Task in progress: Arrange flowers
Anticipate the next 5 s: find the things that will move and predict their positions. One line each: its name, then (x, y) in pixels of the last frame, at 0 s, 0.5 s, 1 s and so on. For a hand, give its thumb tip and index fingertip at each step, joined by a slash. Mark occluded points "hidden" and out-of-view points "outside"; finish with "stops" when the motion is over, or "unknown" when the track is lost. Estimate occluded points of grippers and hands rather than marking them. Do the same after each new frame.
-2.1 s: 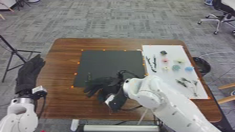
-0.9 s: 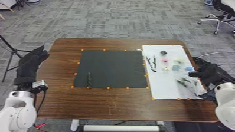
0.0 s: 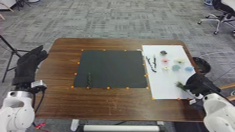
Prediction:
leafy green branched sprig: (187, 88) (187, 88) (187, 89) (182, 86) (147, 73) (129, 72) (116, 74) (111, 78) (109, 76) stops
left hand: (48, 54)/(43, 46) (48, 53)/(42, 45) (48, 53)/(42, 44) (46, 53)/(40, 43) (38, 59)/(33, 51) (40, 61)/(35, 53) (44, 61)/(40, 53) (47, 60)/(43, 52) (49, 59)/(45, 51) (50, 58)/(46, 50) (51, 58)/(47, 50)
right hand: (185, 87)/(187, 85) (185, 80)/(189, 76) (184, 88)/(187, 84) (180, 85)/(182, 81) (147, 70)/(149, 67) (129, 70)/(130, 67) (116, 74)/(118, 71) (111, 78)/(112, 74) (110, 76)/(110, 73) stops

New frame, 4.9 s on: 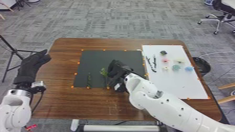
left hand: (51, 58)/(47, 50) (51, 58)/(47, 49) (51, 58)/(47, 50) (51, 59)/(47, 51) (51, 59)/(47, 50) (51, 58)/(47, 50) (51, 58)/(47, 50) (51, 59)/(47, 50) (51, 58)/(48, 50) (54, 58)/(50, 49) (56, 59)/(52, 51)
right hand: (108, 76)/(109, 73) (106, 75)/(108, 71) (106, 69)/(111, 66) (121, 77)/(124, 81) (116, 80)/(119, 85) (110, 82)/(113, 86) (113, 77)/(116, 80) (124, 66)/(128, 63) (138, 56)/(144, 50) (145, 60)/(151, 53) (146, 66)/(150, 59)

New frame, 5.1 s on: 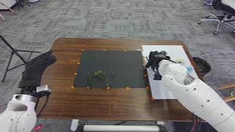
dark green forked stem: (152, 64) (152, 65) (147, 56) (125, 74) (125, 78) stops
left hand: (56, 59)/(52, 51) (57, 59)/(52, 51) (56, 58)/(51, 49) (58, 57)/(54, 49) (60, 56)/(56, 48) (61, 56)/(57, 48) (61, 57)/(57, 48) (61, 57)/(57, 48) stops
right hand: (146, 66)/(149, 59) (152, 67)/(151, 62) (148, 56)/(148, 52) (124, 73)/(124, 69) (122, 78)/(124, 73) (122, 74)/(126, 70) (116, 72)/(121, 70) (112, 74)/(116, 75) (116, 76)/(120, 74) (116, 76)/(120, 74) (135, 56)/(138, 52)

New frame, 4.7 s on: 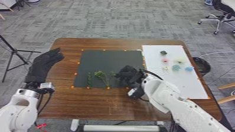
white flower: (166, 69) (166, 69) (166, 69) (166, 69) (165, 69) (162, 64) (148, 38) (115, 37) (86, 57) (78, 70) (79, 76)
left hand: (64, 57)/(60, 48) (62, 57)/(58, 48) (61, 57)/(57, 48) (61, 58)/(56, 48) (60, 59)/(56, 49) (59, 61)/(55, 52) (57, 65)/(52, 56) (53, 68)/(48, 60) (49, 70)/(44, 63) (49, 69)/(44, 61) (51, 66)/(46, 59)
right hand: (115, 76)/(119, 74) (149, 43)/(150, 38) (161, 54)/(163, 49) (164, 65)/(167, 60) (163, 69)/(166, 65) (160, 66)/(162, 62) (147, 41)/(149, 37) (116, 39)/(117, 34) (87, 59)/(88, 54) (80, 72)/(80, 67) (81, 77)/(80, 72)

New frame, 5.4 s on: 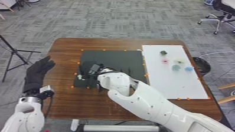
left hand: (55, 64)/(50, 56) (53, 62)/(48, 54) (53, 63)/(47, 55) (51, 64)/(45, 56) stops
right hand: (82, 77)/(80, 73) (81, 77)/(79, 72) (82, 78)/(80, 72) (82, 75)/(80, 69) (98, 63)/(97, 54) (137, 35)/(138, 23) (167, 53)/(168, 46) (169, 63)/(169, 57) (171, 69)/(170, 64) (174, 71)/(172, 67) (165, 68)/(162, 65)

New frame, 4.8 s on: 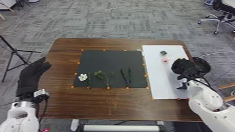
teal round flower: hidden hidden (117, 60) (99, 60) hidden hidden hidden hidden hidden hidden (94, 65)
left hand: (51, 65)/(46, 57) (48, 64)/(43, 56) (49, 63)/(43, 55) (49, 65)/(43, 57) (48, 63)/(43, 56) (48, 61)/(43, 54) (49, 59)/(44, 52) (51, 57)/(46, 50) (52, 56)/(47, 49) (51, 57)/(46, 50) (50, 58)/(44, 51)
right hand: (175, 72)/(173, 69) (149, 62)/(145, 60) (117, 61)/(113, 59) (98, 60)/(94, 58) (88, 68)/(84, 66) (83, 74)/(79, 71) (85, 72)/(81, 70) (88, 69)/(84, 67) (87, 69)/(83, 66) (86, 68)/(82, 63) (87, 60)/(82, 51)

